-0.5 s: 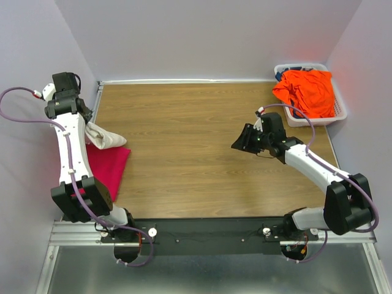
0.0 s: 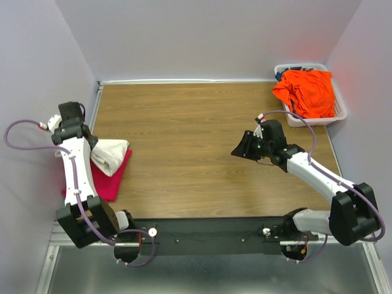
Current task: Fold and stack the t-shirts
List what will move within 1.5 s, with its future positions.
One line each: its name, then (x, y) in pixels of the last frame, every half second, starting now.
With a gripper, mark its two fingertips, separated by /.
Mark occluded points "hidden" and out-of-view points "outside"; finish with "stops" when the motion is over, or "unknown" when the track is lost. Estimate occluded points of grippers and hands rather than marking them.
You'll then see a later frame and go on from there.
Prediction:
cream white t-shirt: (98, 154) (95, 162) (93, 168) (93, 168)
robot's left gripper: (86, 154)/(91, 147) (78, 156)/(91, 137) (134, 134)/(151, 122) (185, 133)/(204, 131)
robot's right gripper: (232, 153)/(238, 155) (233, 156)/(239, 157) (235, 154)/(241, 156) (243, 136)/(249, 138)

